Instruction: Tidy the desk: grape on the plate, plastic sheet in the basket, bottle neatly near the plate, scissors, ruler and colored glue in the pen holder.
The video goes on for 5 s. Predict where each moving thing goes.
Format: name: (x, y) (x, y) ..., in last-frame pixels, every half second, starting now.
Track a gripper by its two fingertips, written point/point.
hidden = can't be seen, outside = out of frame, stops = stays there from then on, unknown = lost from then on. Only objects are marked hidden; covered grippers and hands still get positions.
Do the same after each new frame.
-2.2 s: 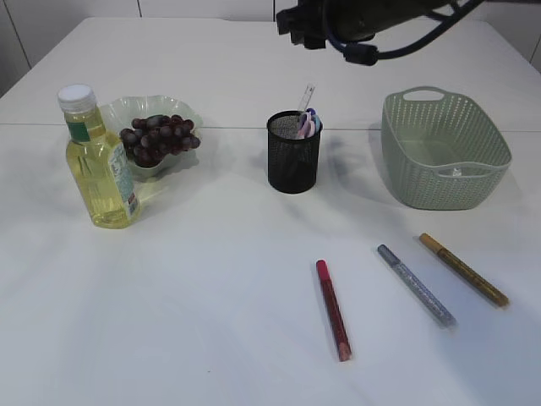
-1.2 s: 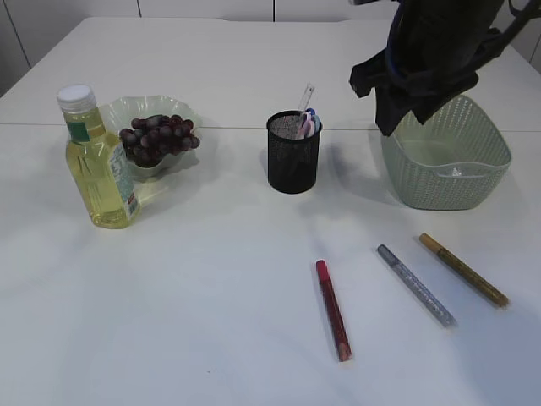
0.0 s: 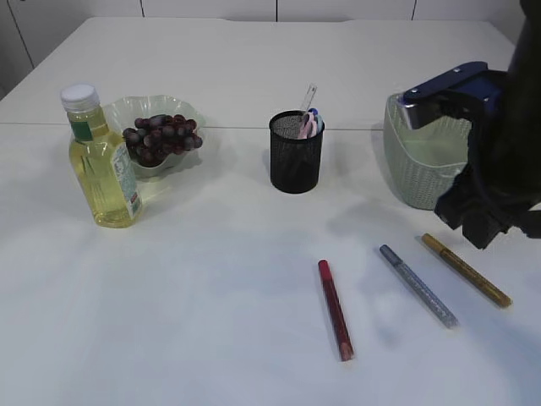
robot's right gripper: (477, 238)/(497, 224) outside (506, 231)/(523, 216) (480, 239)/(495, 232) (475, 234)/(489, 226) (463, 256)/(485, 243) (455, 259)/(477, 245) (453, 273)/(474, 260) stops

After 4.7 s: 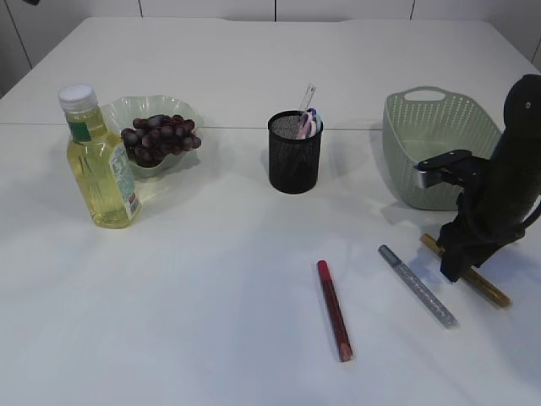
gold glitter glue pen: (465, 270) (465, 270) (465, 270) (465, 270) (465, 270) (465, 270) (465, 270) (465, 270) (466, 275) (469, 283) (471, 276)
robot's right gripper: (451, 275)/(472, 262) (451, 275)/(472, 262) (450, 274)/(472, 261) (450, 274)/(472, 261) (450, 274)/(472, 261) (448, 276)/(470, 264) (452, 278)/(471, 267) (457, 278)/(473, 268) (463, 275)/(469, 273) (469, 289)/(474, 287) (468, 289)/(474, 288)

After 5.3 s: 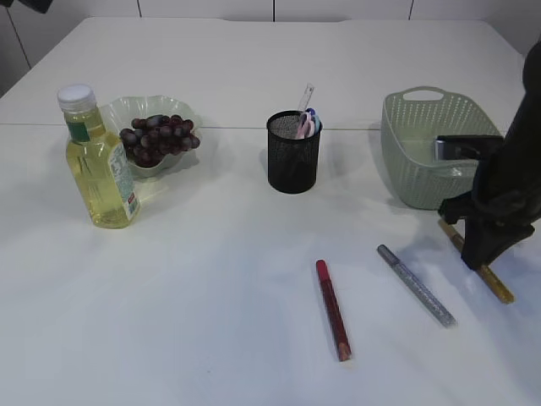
gold glitter glue pen: (476, 261) (443, 244) (358, 154) (315, 82) (307, 77) (299, 73) (290, 77) (280, 87) (280, 89) (283, 127) (285, 146)
robot's right gripper: (474, 262)/(478, 261) (440, 250)/(444, 249) (354, 156)/(358, 155) (311, 87)/(314, 86) (294, 73)/(298, 72) (293, 75)/(297, 75) (292, 82)/(296, 81) (276, 91)/(280, 90) (276, 92)/(282, 91) (274, 93)/(284, 91) (272, 95)/(284, 93)

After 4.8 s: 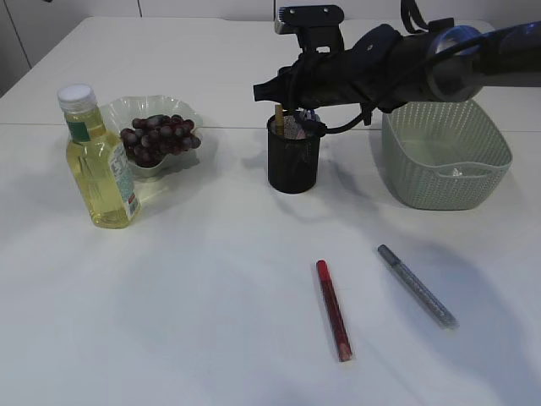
robot's left gripper: outside outside outside outside outside outside outside/(56, 0) outside/(53, 1) outside stops
robot's right gripper: (274, 93)/(285, 91) (263, 73)/(278, 71) (242, 61)/(274, 57) (326, 163)/(358, 155) (357, 173)/(390, 162) (392, 244)/(426, 230) (404, 258)/(436, 242) (399, 282)/(430, 266) (389, 283)/(420, 267) (388, 284)/(418, 268) (390, 291)/(418, 276)

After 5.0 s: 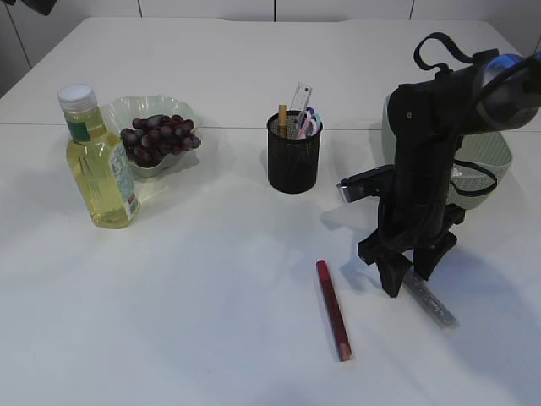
silver glitter glue pen: (417, 286) (417, 286) (414, 288) (412, 286) (407, 266) (403, 247) (393, 198) (370, 86) (348, 60) (326, 67) (304, 74)
robot's left gripper: outside outside/(45, 0) outside/(44, 1) outside/(42, 3) outside/(41, 4) outside/(41, 4) outside/(41, 4) outside/(42, 3) outside outside outside
robot's right gripper: (390, 291)/(418, 276) (393, 290)/(416, 277) (399, 287)/(411, 280) (400, 285)/(409, 281) (393, 271)/(402, 266) (385, 260)/(394, 256) (381, 191)/(392, 187) (361, 69)/(372, 68) (320, 48)/(331, 46) (301, 53)/(311, 51) (296, 76)/(306, 74)

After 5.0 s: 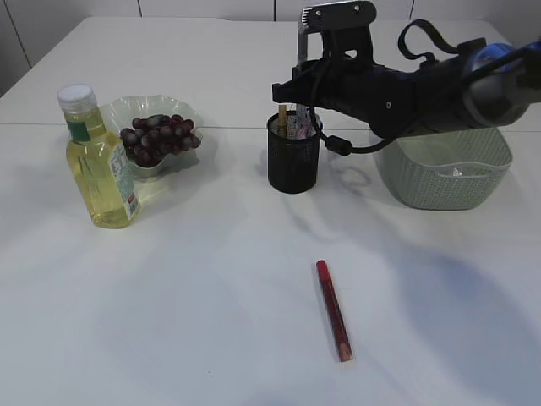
silver glitter glue pen: (302, 74) (297, 100) (293, 126) (289, 146) stops
robot's left gripper: outside outside outside outside outside outside outside/(36, 2) stops
robot's right gripper: (296, 77)/(306, 75) (282, 85)/(292, 83) (275, 87)/(297, 82) (272, 91)/(299, 86) (296, 124)/(324, 118) (314, 161)/(344, 155) (337, 224)/(371, 221) (330, 258)/(365, 257) (310, 285)/(344, 285) (325, 292)/(358, 289) (322, 305)/(355, 303)

